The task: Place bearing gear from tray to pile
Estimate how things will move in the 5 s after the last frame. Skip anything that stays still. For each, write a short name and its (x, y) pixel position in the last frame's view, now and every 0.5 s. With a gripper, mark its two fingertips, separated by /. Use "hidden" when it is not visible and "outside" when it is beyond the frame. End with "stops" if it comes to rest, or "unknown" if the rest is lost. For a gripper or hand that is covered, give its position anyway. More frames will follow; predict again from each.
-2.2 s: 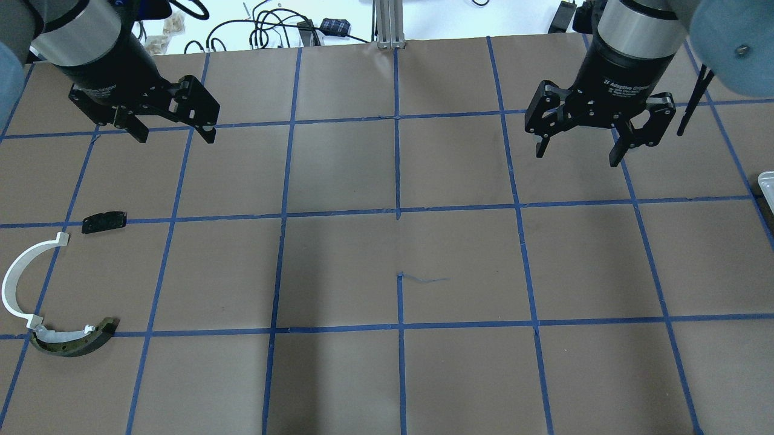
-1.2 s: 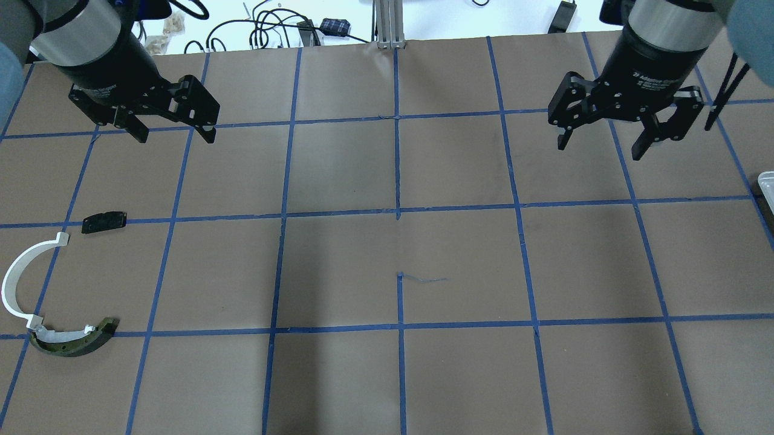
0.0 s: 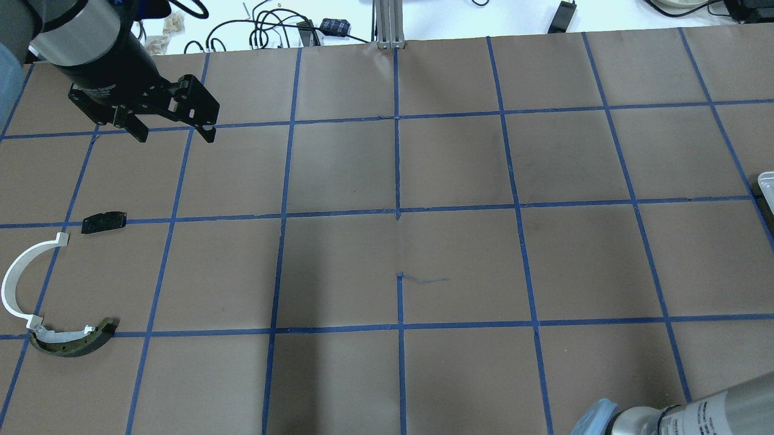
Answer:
small black bearing gear: hidden hidden hidden hidden hidden hidden hidden hidden hidden (594, 184) (491, 203)
robot's right gripper: outside outside outside outside outside outside outside outside (746, 197)/(749, 189) (568, 189)/(578, 184) (434, 204)/(446, 202)

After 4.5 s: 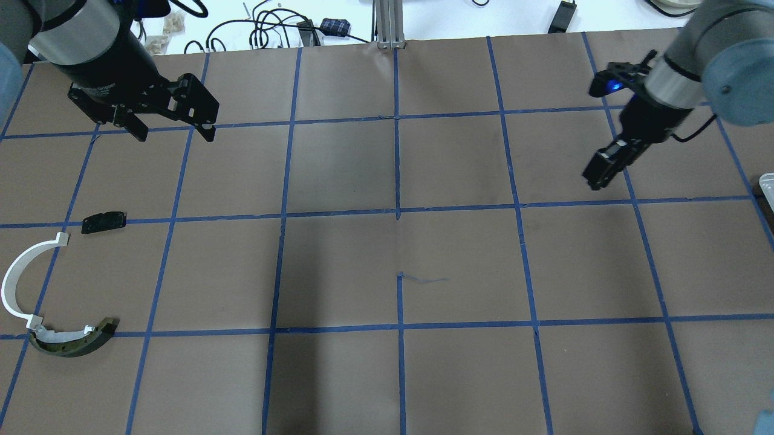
small black bearing gear: (594, 184) (483, 204) (381, 224) stops
robot's left gripper: (148, 136)/(210, 136) (147, 136)/(209, 136) (147, 136)/(209, 136) (150, 138)/(212, 138) (212, 155)/(268, 154) (312, 203)/(360, 200) (354, 230)/(397, 224) (362, 238)/(403, 233) (369, 233)/(400, 230) (367, 231)/(398, 229) (375, 231)/(388, 230)
robot's right gripper: (556, 190)/(567, 185) (426, 206)/(439, 205) (380, 228)/(392, 228) (374, 235)/(401, 237) (444, 180)/(490, 186) (664, 156)/(720, 160) outside outside outside outside outside

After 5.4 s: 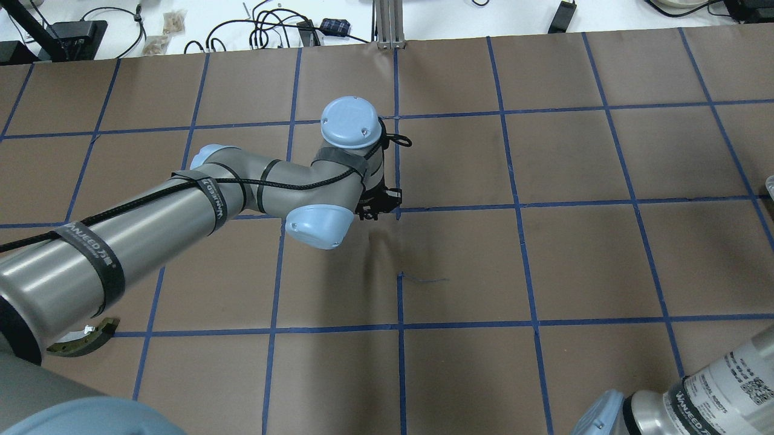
small black bearing gear: (368, 216) (252, 204) (156, 224) (103, 246) (107, 252) (110, 256) (110, 256) (110, 256) hidden hidden hidden
small black bearing gear: hidden hidden hidden (583, 150) (468, 193) (387, 227) (376, 243) (369, 253) stops
robot's left gripper: (361, 215)/(371, 214) (248, 200)/(259, 201) (122, 223)/(132, 226) (99, 248)/(108, 250) (92, 248)/(115, 253) (90, 217)/(126, 220) (148, 196)/(189, 196) (228, 200)/(272, 195) (322, 221)/(363, 214) (347, 243)/(386, 238) (350, 253)/(388, 248)
robot's right gripper: outside outside (740, 141)/(754, 145) (552, 144)/(564, 149) (432, 192)/(442, 198) (376, 240)/(386, 246) (373, 224)/(400, 238) (501, 149)/(551, 163) (582, 145)/(647, 156) (584, 155)/(651, 166) (561, 166)/(628, 173)

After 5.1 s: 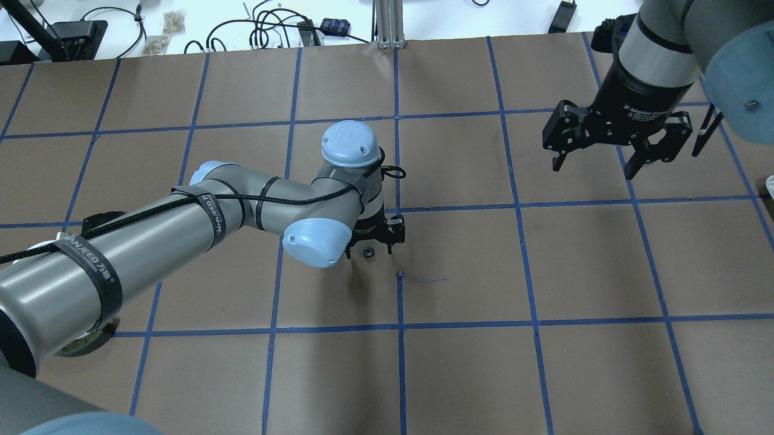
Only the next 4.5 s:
small black bearing gear: (369, 253) (369, 253) (324, 236) (246, 225) (138, 233) (121, 241) (125, 245) stops
robot's left gripper: (350, 254)/(387, 249) (353, 257)/(385, 253) (355, 246)/(367, 245) (247, 220)/(259, 219) (120, 238)/(130, 239) (121, 242)/(131, 242) (122, 248)/(132, 249) (119, 252)/(130, 252) (105, 246)/(137, 247) (121, 193)/(166, 193)

